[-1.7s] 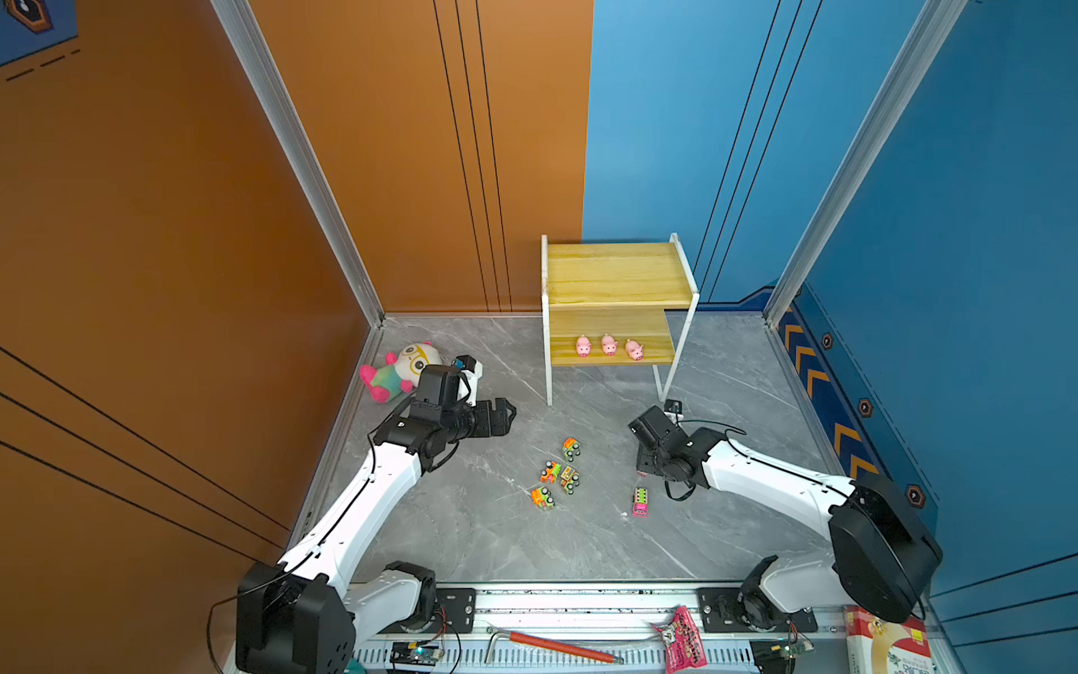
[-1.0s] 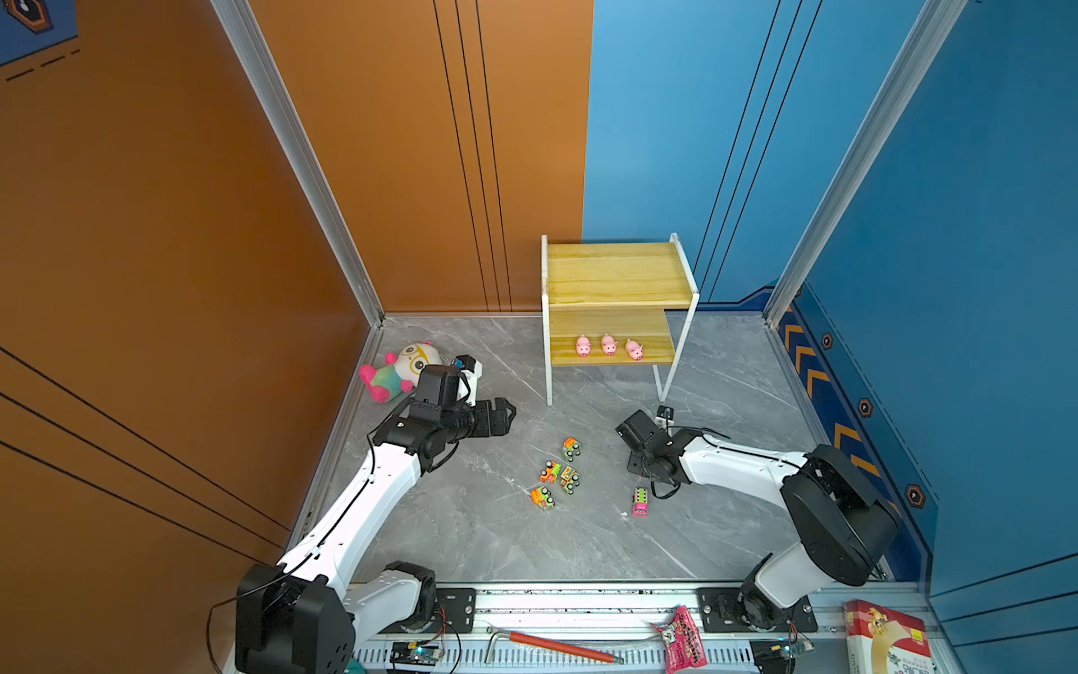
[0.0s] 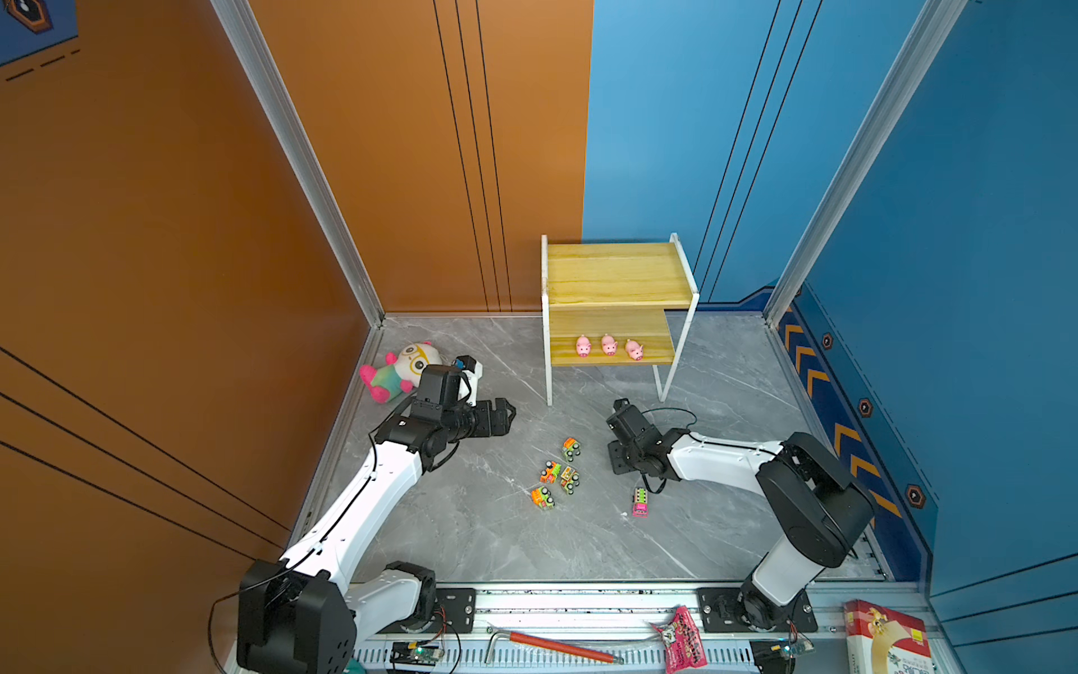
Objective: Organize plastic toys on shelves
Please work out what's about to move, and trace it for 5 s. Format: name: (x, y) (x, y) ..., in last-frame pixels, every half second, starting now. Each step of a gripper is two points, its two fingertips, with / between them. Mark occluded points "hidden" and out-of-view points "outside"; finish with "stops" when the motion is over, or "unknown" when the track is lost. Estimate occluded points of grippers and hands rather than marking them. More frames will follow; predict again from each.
pink toy pig: hidden hidden hidden hidden hidden (602, 399) (638, 371) hidden hidden hidden hidden
robot's right gripper: (615, 455)/(627, 452) (597, 449)/(618, 441) (601, 453)/(625, 444) (604, 451)/(621, 445) (608, 452)/(618, 449) (594, 402)/(603, 400) (638, 373)/(648, 372) (667, 364)/(678, 365) (653, 362)/(663, 362) (648, 350)/(659, 350) (643, 348)/(654, 348)

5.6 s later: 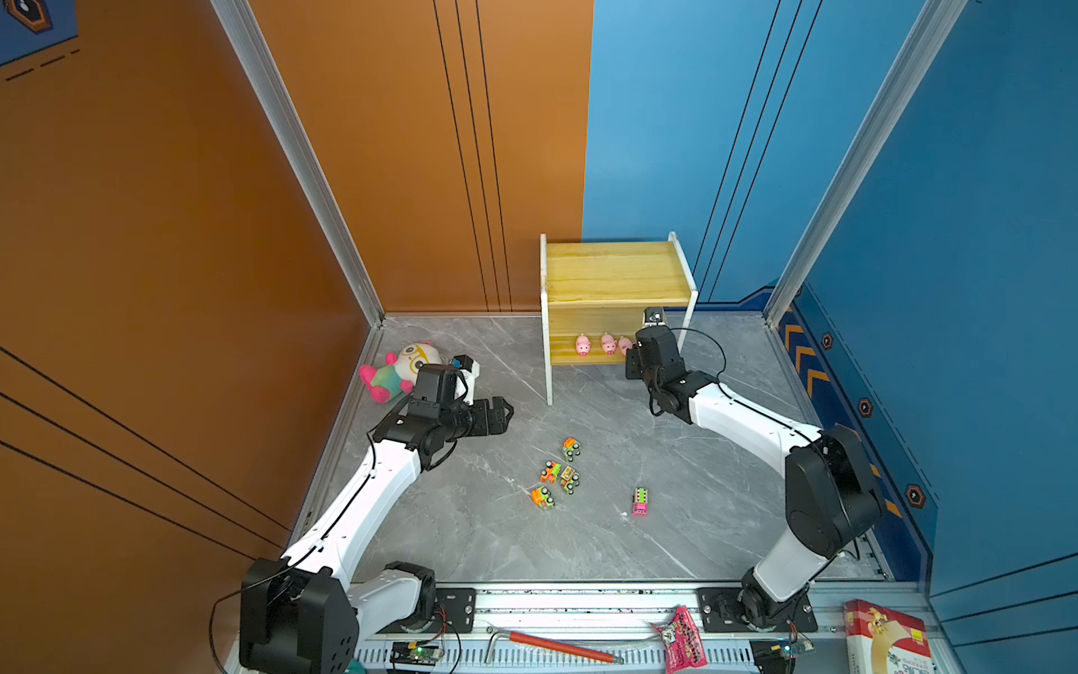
robot's right gripper: (637, 347)/(648, 347) (638, 345)/(650, 345) (639, 340)/(651, 341) (634, 336)/(655, 337) (633, 336)/(656, 338) (642, 334)/(666, 335) (646, 341)/(664, 342) (675, 365)/(692, 369) (705, 349)/(717, 359) (685, 344)/(694, 354) (677, 359)/(685, 370)

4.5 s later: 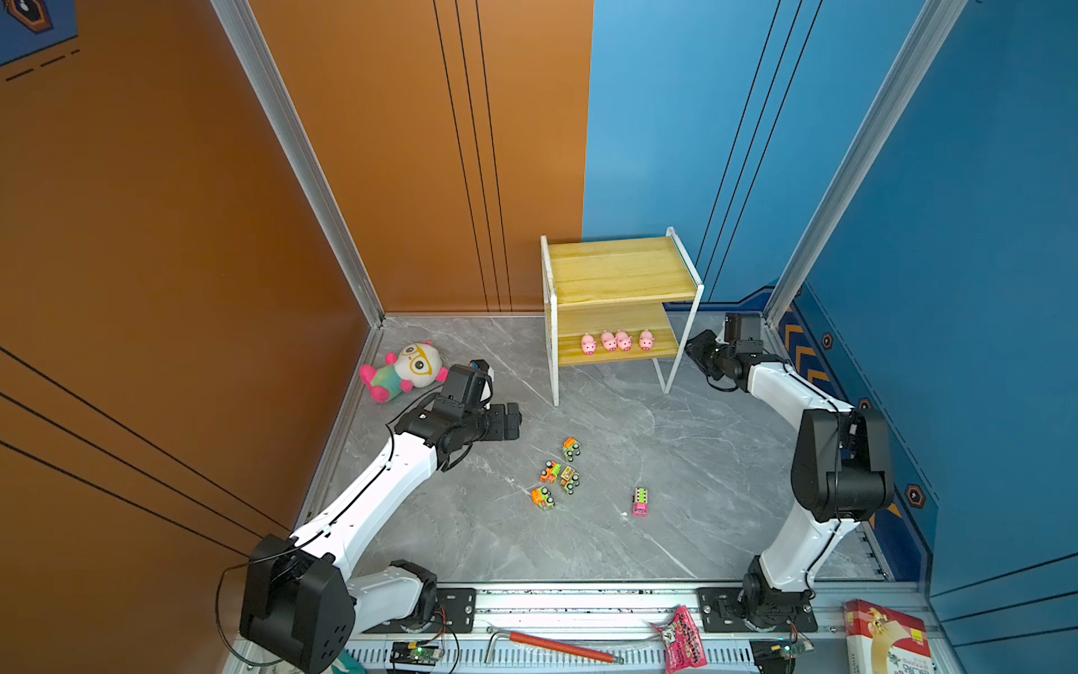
wooden shelf with white frame: (622, 307) (612, 307) (599, 307) stops
pink toy pig: (623, 340) (615, 339) (604, 339) stops
pink toy pig: (608, 340) (601, 339) (590, 337) stops
pink toy pig: (588, 344) (581, 343) (568, 340) stops
pink and green toy truck: (640, 500) (640, 500) (640, 500) (640, 500) (640, 500) hidden hidden hidden hidden hidden (606, 435)
robot's left gripper: (481, 420)/(520, 419) (477, 424)/(517, 421) (469, 427)/(508, 422) (473, 437)/(513, 433) (487, 448)/(526, 448) (493, 421)/(534, 424) (492, 398)/(534, 407) (475, 406)/(516, 411) (471, 403)/(512, 406) stops
robot's right gripper: (685, 344)/(694, 354) (677, 359)/(685, 370) (660, 361)/(668, 372) (665, 369)/(680, 381) (636, 450)/(661, 454) (636, 494)/(662, 496) (634, 499)/(650, 499) (617, 472)/(628, 470) (602, 441)/(611, 438) (596, 434)/(612, 429) (600, 438)/(618, 432)

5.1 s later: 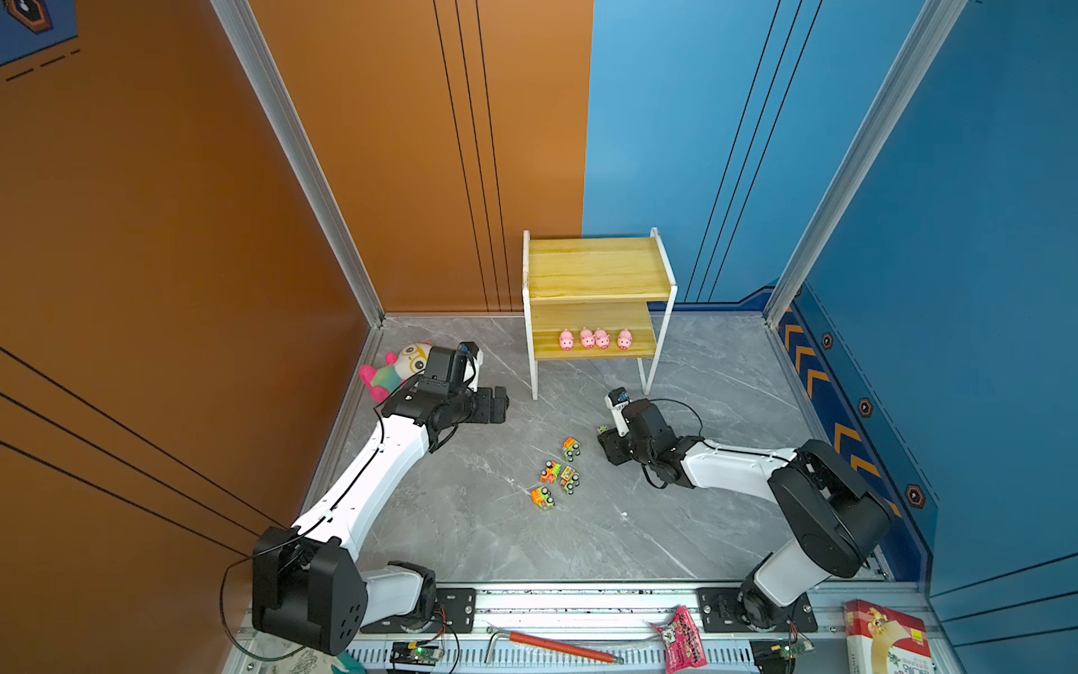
pink and green toy truck: (606, 435) hidden (605, 429) (613, 388) (630, 325) hidden hidden hidden hidden (635, 268) (638, 268)
robot's right gripper: (599, 438)/(617, 431) (597, 435)/(614, 428) (601, 438)/(610, 434) (600, 404)/(610, 400) (627, 306)/(639, 304) (635, 266)/(648, 266) (645, 269)/(658, 269) (640, 271)/(657, 270) (637, 255)/(665, 255) (630, 260)/(659, 258) (618, 363)/(646, 355)

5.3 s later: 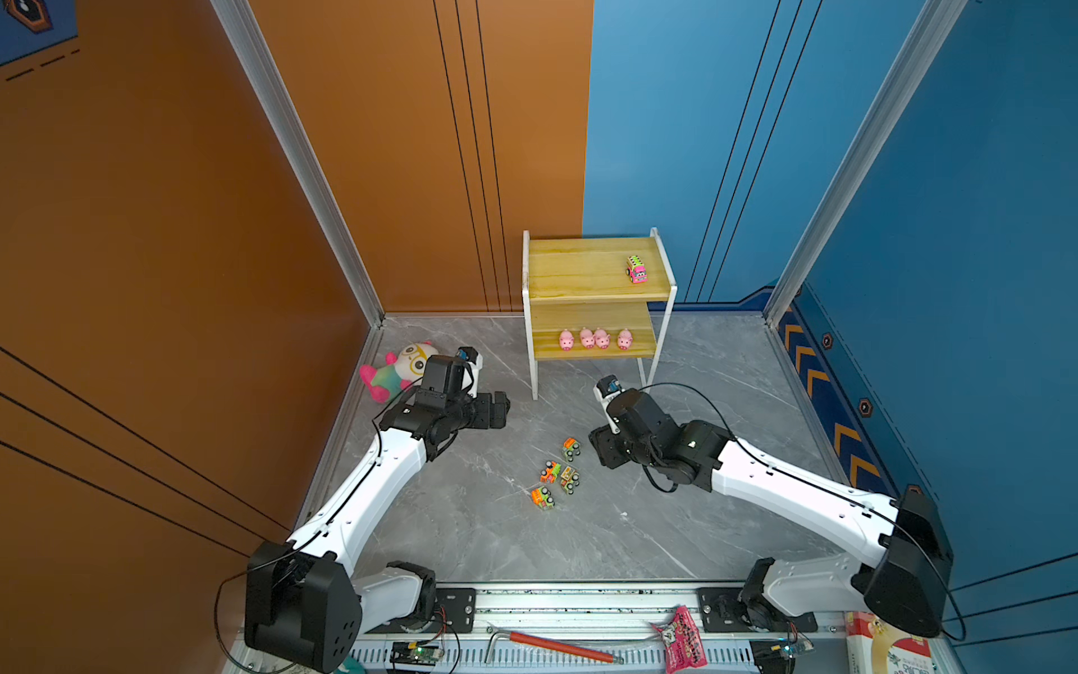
orange and green toy car: (571, 448) hidden hidden hidden hidden (620, 450) (620, 450) hidden hidden hidden hidden
robot's right gripper: (591, 438)/(615, 427) (557, 460)/(578, 449) (558, 457)/(578, 446) (569, 449)/(584, 441) (597, 444)/(608, 441) (635, 456)/(647, 458) (642, 448)/(659, 449) (605, 447)/(629, 443) (613, 449)/(638, 446) (610, 445)/(627, 447) (614, 439)/(628, 443)

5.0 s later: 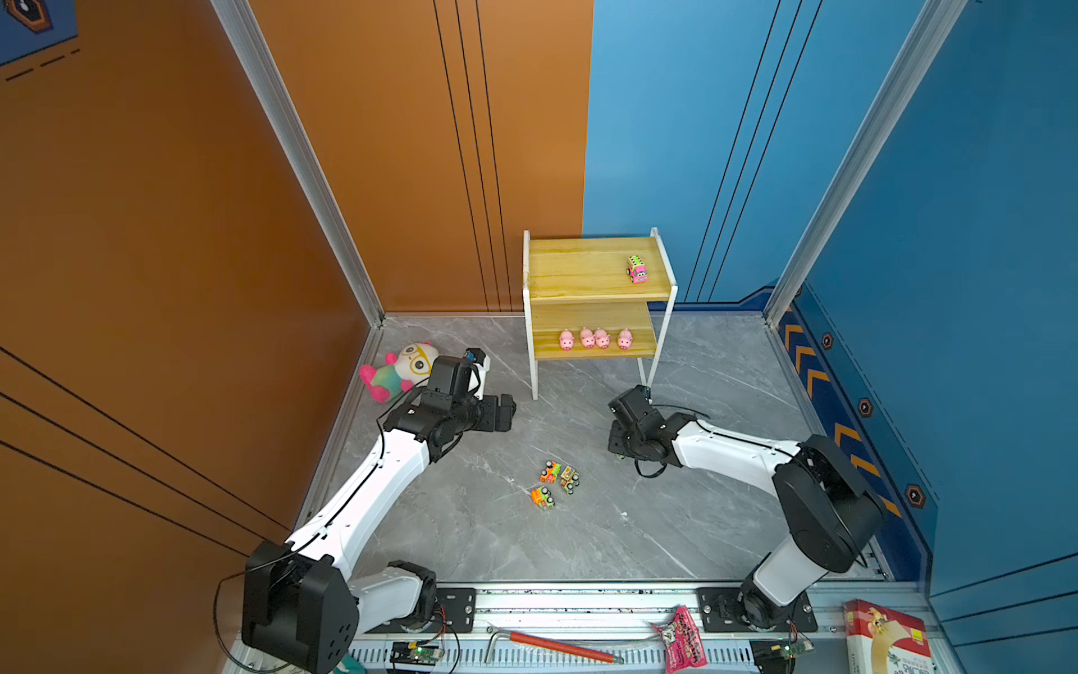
orange and green toy car: hidden hidden (643, 419) (646, 417) (650, 413) (653, 411) (656, 410) (657, 413) (640, 458) stops
robot's left gripper: (475, 404)/(515, 408) (522, 419)/(561, 432) (583, 426)/(621, 443) (604, 411)/(641, 420) (614, 413)/(650, 420) (621, 415)/(657, 423) (640, 412)/(663, 417) (647, 412)/(663, 417) (625, 431)/(641, 439) (608, 440)/(630, 451) (543, 420)/(577, 425)
robot's right gripper: (614, 439)/(628, 443) (626, 424)/(637, 431) (638, 404)/(644, 414) (641, 406)/(647, 416) (647, 403)/(652, 413) (650, 400)/(654, 410) (656, 398)/(660, 409) (658, 399)/(662, 409) (669, 410)/(680, 425) (656, 445)/(675, 453) (635, 470)/(660, 470)

